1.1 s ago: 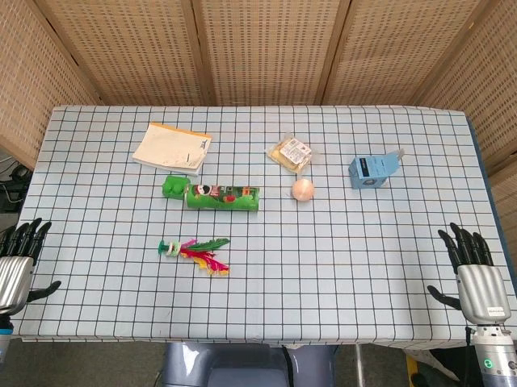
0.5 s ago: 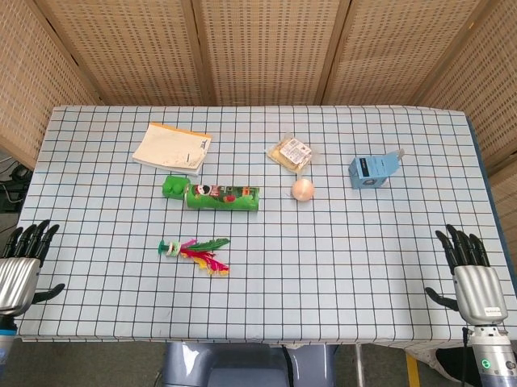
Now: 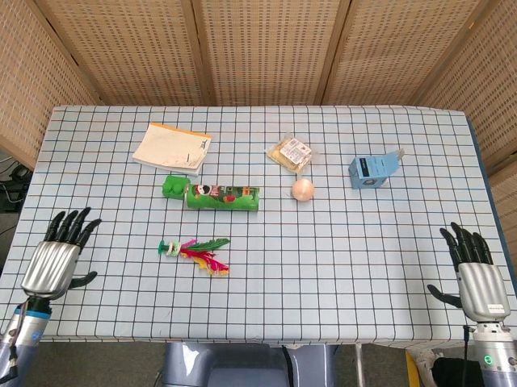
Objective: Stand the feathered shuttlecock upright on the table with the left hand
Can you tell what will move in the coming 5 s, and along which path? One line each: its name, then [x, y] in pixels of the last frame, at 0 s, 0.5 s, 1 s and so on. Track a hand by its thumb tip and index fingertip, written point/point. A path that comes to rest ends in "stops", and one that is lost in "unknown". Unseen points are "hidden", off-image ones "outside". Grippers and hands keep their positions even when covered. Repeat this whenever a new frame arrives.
colorful feathered shuttlecock: [196, 253] [196, 253] [196, 253] [196, 253] [196, 253] [197, 253] [189, 246] [182, 239] [184, 234] [177, 233] [167, 234]
left robot hand: [96, 273]/[101, 220] [159, 268]/[167, 242] [203, 268]/[215, 248] [217, 265]/[225, 254] [221, 263]/[228, 256] [221, 259]/[228, 253] [204, 249]/[210, 241] [182, 240]/[187, 230] [170, 233]/[174, 223] [160, 236]/[164, 222] [136, 244]/[138, 204]

